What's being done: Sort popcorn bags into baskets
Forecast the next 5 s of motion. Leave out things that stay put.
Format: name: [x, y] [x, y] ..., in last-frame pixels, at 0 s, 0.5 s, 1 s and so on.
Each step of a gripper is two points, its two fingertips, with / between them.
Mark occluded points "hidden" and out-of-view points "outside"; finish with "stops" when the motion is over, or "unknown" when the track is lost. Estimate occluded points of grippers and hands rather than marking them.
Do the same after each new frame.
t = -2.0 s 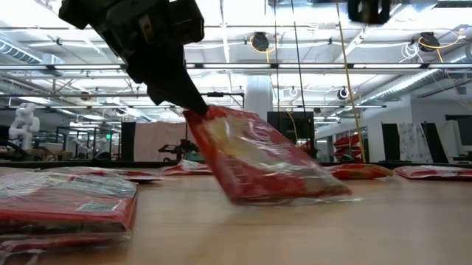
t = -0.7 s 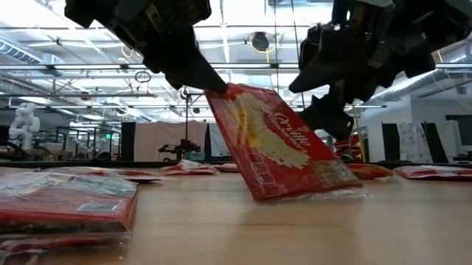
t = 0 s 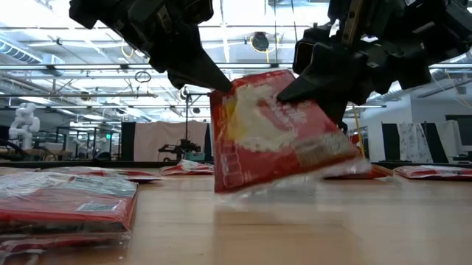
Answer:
red popcorn bag: [279, 132] [343, 35] hidden hidden hidden hidden hidden hidden hidden hidden hidden
robot's left gripper: [230, 88]/[230, 88] [217, 80]/[225, 58] [183, 86]/[190, 70] [180, 87]/[186, 71] [179, 86]/[186, 69] [179, 86]/[186, 70] [179, 86]/[186, 70] [180, 86]/[186, 70] [182, 88]/[189, 72] [164, 107]/[172, 95] [73, 145]/[85, 141]
robot's right gripper: [278, 122]/[277, 125] [308, 54]/[309, 57] outside outside outside outside outside outside outside outside outside

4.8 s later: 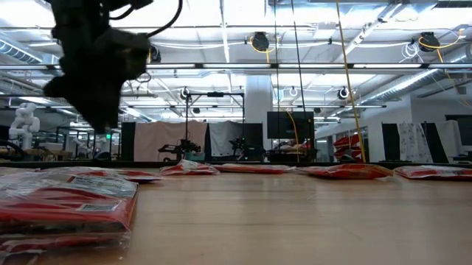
red popcorn bag: [347, 172] [347, 172] [347, 172] [347, 172] [347, 172] [347, 172] [346, 172] [337, 172] [327, 172] [327, 172] [329, 157]
robot's left gripper: [101, 135]/[113, 130] [64, 149]/[81, 143] [108, 139]/[127, 123] [197, 86]/[206, 72] [244, 75]/[250, 67] [293, 105]/[299, 100] [313, 134]/[320, 130] [308, 165]/[314, 163] [303, 169]/[308, 168] [303, 170]/[308, 169] [302, 162]/[308, 160]
robot's right gripper: outside outside [377, 59]/[379, 60] [339, 91]/[356, 101] [342, 145]/[362, 155] [342, 171]/[362, 180] [339, 170]/[358, 180] [325, 161]/[343, 175] [332, 166]/[352, 178] [322, 176]/[342, 189] [318, 175]/[319, 175]

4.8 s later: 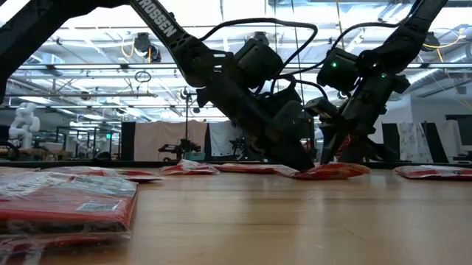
red popcorn bag: [327, 172] [334, 129] [340, 74] [358, 15] [348, 1] hidden hidden hidden hidden hidden hidden
robot's left gripper: [304, 170]/[309, 168] [271, 113]/[277, 108] [236, 80]/[242, 73] [217, 77]/[223, 69] [213, 65]/[219, 55] [213, 59]/[218, 48] [212, 59]/[218, 48] [212, 59]/[218, 48] stops
robot's right gripper: [319, 176]/[326, 181] [317, 150]/[317, 150] [335, 81]/[336, 82] [359, 23]/[360, 24] outside outside outside outside outside outside outside

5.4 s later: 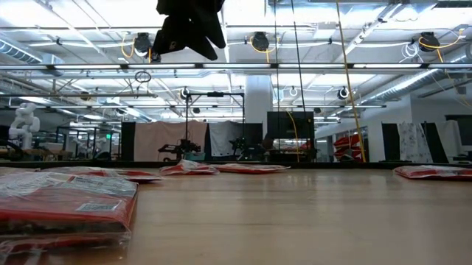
red popcorn bag: [435, 172] [435, 172] [435, 172] [436, 172] [437, 172] [440, 172] [431, 162] [380, 138] [282, 105] [256, 72] [238, 43]
robot's left gripper: [215, 60]/[222, 49] [219, 66]/[225, 57] [219, 73]/[227, 66] [220, 72]/[228, 65] [219, 71]/[227, 64] [218, 72]/[225, 64] [217, 72]/[224, 65] [213, 57]/[218, 48] [196, 57]/[202, 46] [204, 50]/[215, 21] [217, 28]/outside
robot's right gripper: outside [374, 43]/[386, 51] [358, 88]/[364, 96] [424, 147]/[400, 154] [435, 184]/[396, 181] [422, 191]/[407, 189] [386, 168]/[386, 168] [317, 117]/[317, 117] [261, 69]/[261, 69] [240, 33]/[240, 33] [239, 4]/[239, 4]

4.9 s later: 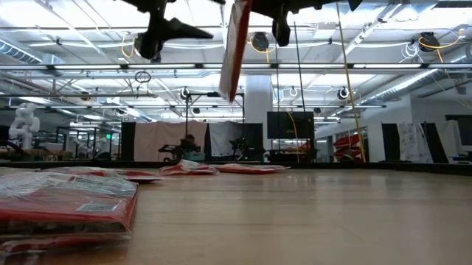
red popcorn bag: [235, 46] [249, 31] [263, 16] [273, 4] [266, 3] [260, 2] hidden [272, 6] [270, 4] [267, 2] [265, 1]
robot's left gripper: [215, 34]/[225, 1] outside outside outside outside outside outside [254, 15]/[255, 11] outside outside outside
robot's right gripper: [236, 12]/[236, 12] outside outside outside outside outside outside outside/[317, 5] outside/[293, 19] outside outside

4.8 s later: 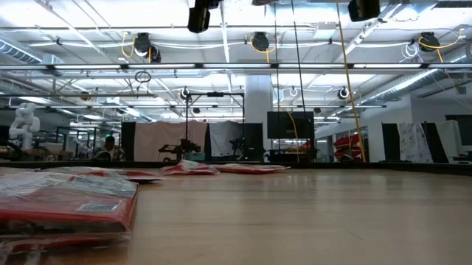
robot's left gripper: outside [233, 15]/outside [224, 26]/outside [222, 31]/outside [222, 39]/[234, 12] [222, 40]/[234, 13] [222, 39]/[234, 12] [220, 42]/[232, 15] [208, 70]/[223, 49] [204, 76]/[220, 57] [204, 74]/[221, 54]
robot's right gripper: outside outside outside outside outside outside outside outside [366, 23]/[375, 35] [302, 58]/[308, 68] [259, 103]/[264, 111]

